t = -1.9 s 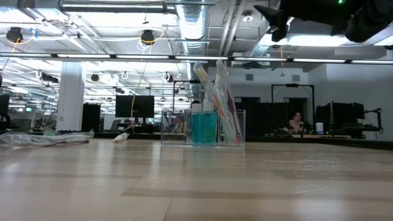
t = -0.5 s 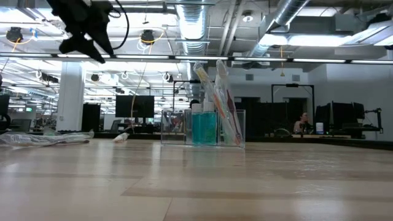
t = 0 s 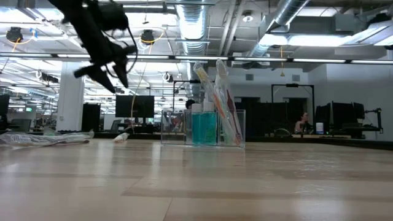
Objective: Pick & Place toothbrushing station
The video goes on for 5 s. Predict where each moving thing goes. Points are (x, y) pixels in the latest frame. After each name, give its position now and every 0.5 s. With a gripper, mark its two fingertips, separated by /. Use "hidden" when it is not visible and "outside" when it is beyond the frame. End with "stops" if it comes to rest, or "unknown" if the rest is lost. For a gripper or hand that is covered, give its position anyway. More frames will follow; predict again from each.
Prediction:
wrapped orange toothbrush: (122, 138) (122, 138) (122, 138) (122, 138) (122, 138) (123, 138) (124, 138) (128, 138) (143, 119) (162, 87) (182, 56)
robot's left gripper: (117, 93)/(128, 88) (121, 119)/(134, 115) (118, 124)/(131, 121) (121, 124)/(132, 121) (120, 140)/(133, 138) (120, 135)/(132, 132) (124, 136)/(134, 133) (127, 140)/(132, 139) (151, 130)/(151, 130) (189, 80)/(189, 80) (185, 29)/(185, 29)

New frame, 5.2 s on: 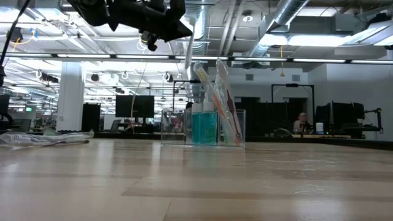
wrapped orange toothbrush: (190, 43) (173, 62) (171, 71) (176, 83) (181, 98) (186, 112) stops
robot's left gripper: (192, 32)/(192, 32) (175, 50)/(175, 50) (171, 61)/(171, 61) (181, 74)/(181, 74) (182, 82)/(182, 81) (178, 84)/(182, 73) (151, 82)/(159, 71) (112, 85)/(124, 71) (76, 98)/(95, 83) (52, 92)/(76, 77) (8, 105)/(38, 96)

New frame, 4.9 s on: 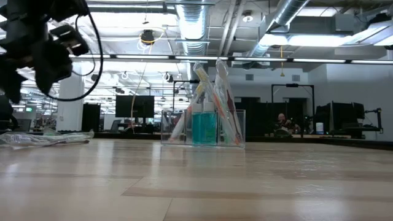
wrapped grey-white toothbrush: (41, 139) (41, 139) (44, 136) (52, 128) (103, 81) (144, 32) (160, 26) (158, 28) (161, 9) (163, 6) (165, 3)
robot's left gripper: (15, 101)/(44, 92) (2, 125)/(31, 119) outside/(22, 140) (29, 144)/(32, 143) (119, 85)/(119, 85) outside (165, 8)/(165, 8) (164, 17)/(164, 17) outside outside outside

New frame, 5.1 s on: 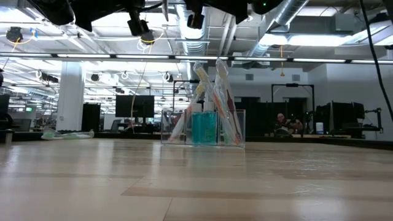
wrapped grey-white toothbrush: (165, 2) (163, 3) (163, 2) (166, 1) (170, 0) (172, 0) hidden hidden hidden hidden (172, 10)
robot's left gripper: outside outside outside outside outside outside outside outside outside outside (151, 3)/outside
robot's right gripper: outside outside outside outside outside outside outside outside (177, 4)/(177, 5) (181, 2)/(181, 3) (182, 8)/(182, 9)

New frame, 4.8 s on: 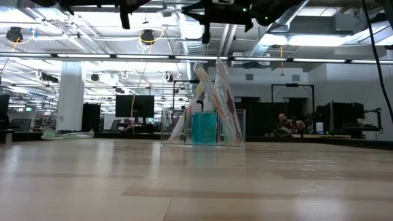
robot's left gripper: outside (151, 6)/(153, 1) (150, 5)/outside (157, 2)/outside outside outside outside outside outside outside outside
robot's right gripper: (182, 9)/(182, 10) outside outside outside outside outside outside outside outside outside outside/(185, 10)

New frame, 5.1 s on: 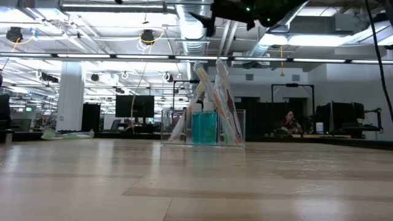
wrapped grey-white toothbrush: hidden (158, 25) (130, 49) (118, 58) (133, 55) (141, 62) (148, 69) (155, 76) (157, 78) (158, 81) (160, 87)
robot's left gripper: outside (143, 20)/(144, 20) (116, 40)/(116, 39) (112, 39)/(112, 39) (132, 37)/(132, 37) (144, 40)/(144, 39) (145, 50)/(145, 49) (151, 61)/(151, 60) (154, 63)/(154, 63) (155, 68)/(155, 67) (158, 74)/(159, 74)
robot's right gripper: outside/(190, 12) outside/(220, 2) outside outside outside stops

